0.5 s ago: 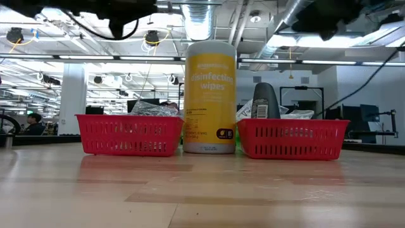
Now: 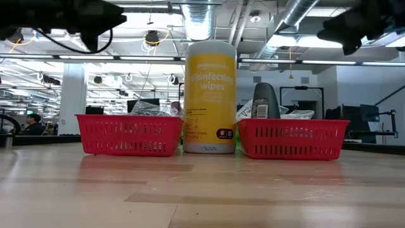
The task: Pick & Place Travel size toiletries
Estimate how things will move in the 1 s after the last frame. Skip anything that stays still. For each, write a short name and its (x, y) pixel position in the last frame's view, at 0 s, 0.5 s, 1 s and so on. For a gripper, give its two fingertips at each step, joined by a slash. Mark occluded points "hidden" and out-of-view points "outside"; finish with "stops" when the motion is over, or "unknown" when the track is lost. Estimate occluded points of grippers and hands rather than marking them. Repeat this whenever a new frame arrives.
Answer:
robot's left gripper: (128, 17)/(126, 11) (111, 32)/(109, 26) (107, 25)/(104, 20)
robot's right gripper: (321, 26)/(316, 34) (335, 41)/(328, 48) (344, 20)/(335, 27)

